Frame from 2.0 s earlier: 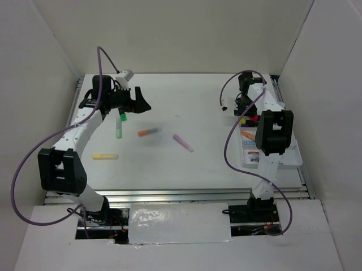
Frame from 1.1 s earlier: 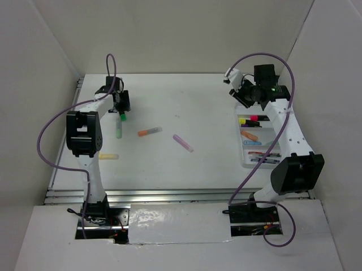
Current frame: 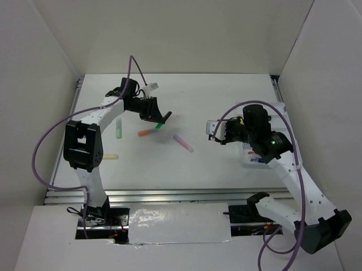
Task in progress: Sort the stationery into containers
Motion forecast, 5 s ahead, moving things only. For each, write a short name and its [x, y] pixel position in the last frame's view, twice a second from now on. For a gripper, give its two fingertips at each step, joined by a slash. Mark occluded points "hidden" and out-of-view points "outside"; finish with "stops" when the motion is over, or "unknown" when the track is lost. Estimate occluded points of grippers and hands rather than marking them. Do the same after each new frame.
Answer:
black marker with green cap: [163, 120] [176, 137] [180, 139] hidden hidden hidden hidden hidden hidden hidden [258, 119]
robot's left gripper: [162, 123]/[165, 122] [175, 138]/[178, 137] [180, 141]/[182, 140] [180, 142]/[183, 141] [181, 141]/[183, 140] [172, 137]/[180, 134] [168, 138]/[176, 134] [169, 139]/[177, 135] [169, 139]/[177, 135] [170, 137]/[178, 133] [166, 135]/[173, 129]
robot's right gripper: [216, 129]/[217, 123] [184, 149]/[182, 145] [174, 158]/[172, 153] [174, 153]/[170, 145] [173, 147]/[171, 145] [195, 131]/[194, 129] [235, 118]/[235, 116] [231, 116]/[231, 114] [230, 118]/[230, 116] [245, 117]/[245, 115] [247, 119]/[247, 117]

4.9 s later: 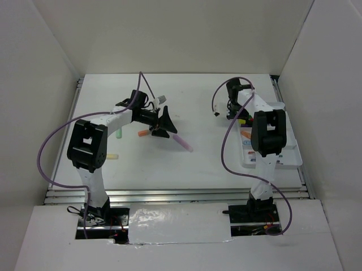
pale pink highlighter: [183, 143] [183, 143] [183, 143] [183, 143] [183, 143] [183, 144] [185, 143] [193, 137] hidden hidden hidden
robot's left gripper: [169, 137]/[177, 132] [160, 122]/[168, 122] [156, 121]/[165, 129] [167, 119]/[165, 136] [179, 132]/[174, 141] [176, 139]/[174, 143] [177, 138]/[176, 142] [186, 136]/[187, 139] [189, 139]/[190, 140] [191, 142]/[192, 142] [191, 141]/[193, 142]
robot's right gripper: [247, 119]/[247, 117] [247, 121]/[247, 116] [239, 99]/[241, 94] [233, 117]/[242, 107] [234, 127]/[244, 118] [231, 129]/[239, 123] [219, 137]/[224, 131] [208, 142]/[210, 133] [199, 146]/[198, 138] [195, 141]/[193, 132] [194, 142]/[193, 138]

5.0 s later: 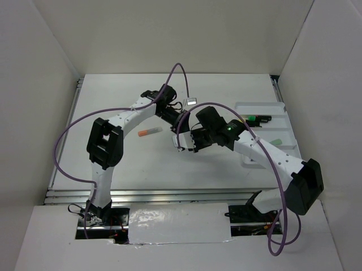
robot's left gripper: [191, 141]/[193, 142] [184, 134]/[187, 135] [181, 132]/[184, 134] [180, 133]/[183, 134] [170, 122]/[176, 124] [142, 107]/[154, 117] [139, 124]/[145, 130] [142, 129]/[145, 135] [143, 129]/[147, 136] [152, 128]/[154, 131] [175, 139]/[177, 140]
robot's right gripper: [194, 141]/[193, 138] [216, 121]/[216, 118] [240, 99]/[240, 97] [247, 107]/[246, 105] [249, 110]/[248, 104] [244, 90]/[244, 83] [221, 111]/[223, 103] [219, 117]/[222, 109] [217, 121]/[219, 113] [217, 126]/[218, 118] [184, 143]/[183, 136]

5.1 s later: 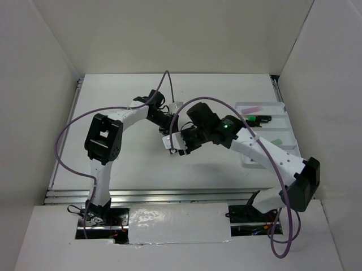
robot's left gripper: [178, 140]/[180, 141] [185, 143]/[187, 142] [187, 144]/[189, 143] [187, 144]/[189, 142] [183, 143]/[188, 140] [157, 125]/[165, 118] [159, 129]/[167, 123] [158, 129]/[167, 121] [150, 123]/[159, 117] [116, 114]/[132, 112] [108, 130]/[124, 129]
robot's right gripper: [181, 146]/[178, 140] [175, 158]/[170, 150] [175, 154]/[171, 147] [177, 152]/[174, 148] [177, 148]/[175, 145] [207, 122]/[206, 119] [234, 106]/[233, 104] [243, 109]/[242, 106] [249, 108]/[248, 105] [247, 106]/[246, 101] [222, 92]/[224, 86]

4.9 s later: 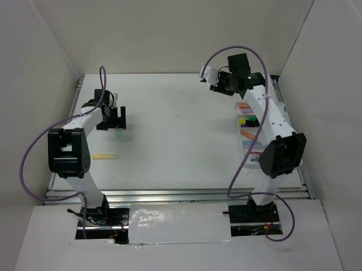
robot's left gripper: [108, 129]/[125, 128] [113, 128]/[125, 127] [121, 123]/[125, 122] [155, 131]/[158, 129] [169, 138]/[171, 135] [170, 139]/[172, 137] [168, 140]/[170, 137] [167, 137]/[169, 134] [168, 140]/[170, 136] stops
robot's right gripper: [223, 89]/[225, 83] [218, 113]/[220, 107] [215, 115]/[216, 108] [185, 140]/[182, 132] [175, 149]/[168, 137] [177, 152]/[168, 142] [171, 154]/[162, 143] [177, 147]/[170, 134] [172, 152]/[161, 141] [166, 153]/[156, 145] [168, 151]/[163, 148]

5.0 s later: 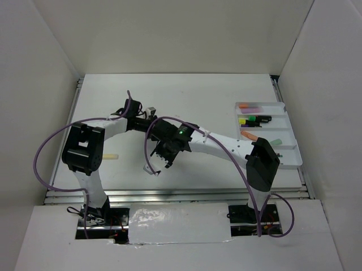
pale yellow highlighter: [105, 156] [105, 156] [105, 156] [105, 156] [105, 156] [105, 156] [105, 156] [105, 156] [105, 156] [105, 155] [117, 150]
robot's left gripper: [170, 138]/[171, 135] [170, 139]/[171, 135] [166, 144]/[173, 131] [134, 122]/[139, 111] [134, 121]/[140, 114] [130, 123]/[139, 118] [110, 120]/[125, 123] [98, 144]/[106, 153] [102, 145]/[105, 154] [107, 148]/[110, 157] [118, 148]/[119, 152]
robot's right gripper: [168, 152]/[163, 148] [170, 149]/[165, 145] [171, 146]/[168, 143] [213, 121]/[212, 118] [235, 110]/[234, 107] [246, 110]/[245, 107] [249, 110]/[248, 101] [231, 103]/[232, 92] [221, 122]/[222, 112] [219, 126]/[220, 115] [207, 134]/[207, 123]

